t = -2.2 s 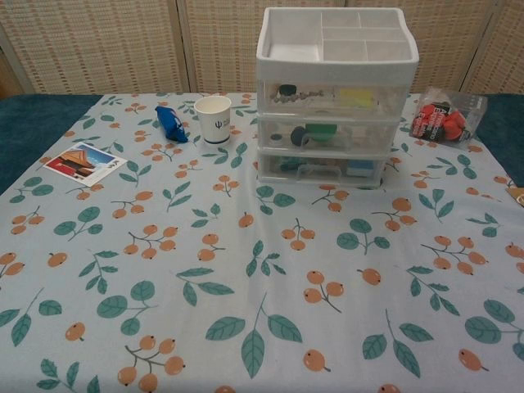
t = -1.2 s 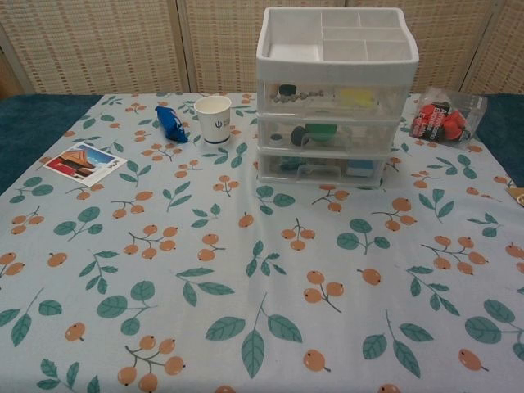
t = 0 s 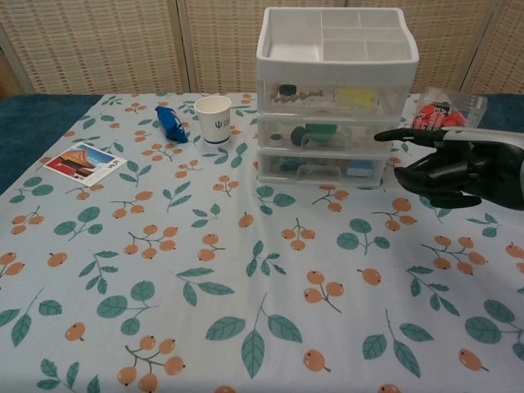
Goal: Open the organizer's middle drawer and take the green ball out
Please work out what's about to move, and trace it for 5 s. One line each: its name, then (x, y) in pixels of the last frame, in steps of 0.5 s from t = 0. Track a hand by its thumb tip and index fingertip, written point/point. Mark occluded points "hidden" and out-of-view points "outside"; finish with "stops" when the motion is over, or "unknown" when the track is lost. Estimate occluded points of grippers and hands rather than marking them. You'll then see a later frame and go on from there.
green ball: (321, 127) (321, 127) (321, 127) (321, 127) (319, 128) (317, 132) (317, 142) (318, 143) (318, 143) (318, 143) (313, 154)
clear plastic drawer: (325, 124) (325, 124) (325, 124) (325, 124) (323, 126) (321, 131) (318, 142) (319, 145) (319, 145) (319, 146) (317, 156)
black and silver robot hand: (431, 203)/(375, 138) (368, 202)/(331, 144) (348, 199)/(316, 144) (338, 198)/(306, 146) (336, 197)/(300, 147) (336, 204)/(296, 153) (340, 221)/(293, 168) (352, 232)/(302, 169) (393, 190)/(335, 125) (411, 192)/(347, 148) (412, 202)/(343, 166)

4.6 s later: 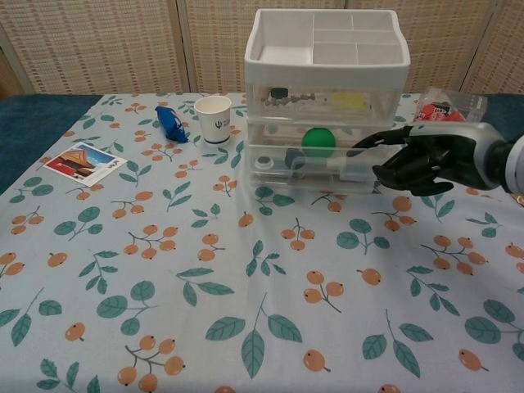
green ball: (318, 143) (311, 156) (310, 162) (309, 167) (309, 167) (309, 167) (308, 169) (307, 170) (304, 156) (361, 122) (435, 153)
clear plastic drawer: (319, 146) (316, 158) (316, 163) (315, 167) stops
black and silver robot hand: (413, 192)/(348, 154) (412, 205)/(342, 170) (417, 181)/(346, 132) (409, 158)/(342, 101) (355, 150)/(309, 105) (333, 165)/(294, 136) (326, 173)/(292, 151) (325, 177)/(294, 160) (321, 165)/(291, 144) (377, 136)/(350, 105) (449, 169)/(426, 136)

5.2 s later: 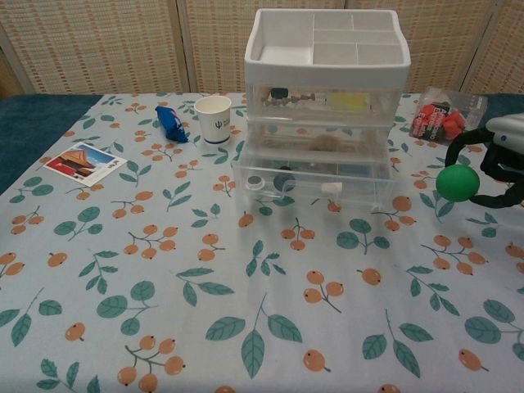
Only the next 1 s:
green ball: (458, 183) (441, 198) (440, 207)
black and silver robot hand: (472, 199)/(449, 167) (462, 210)/(432, 159) outside

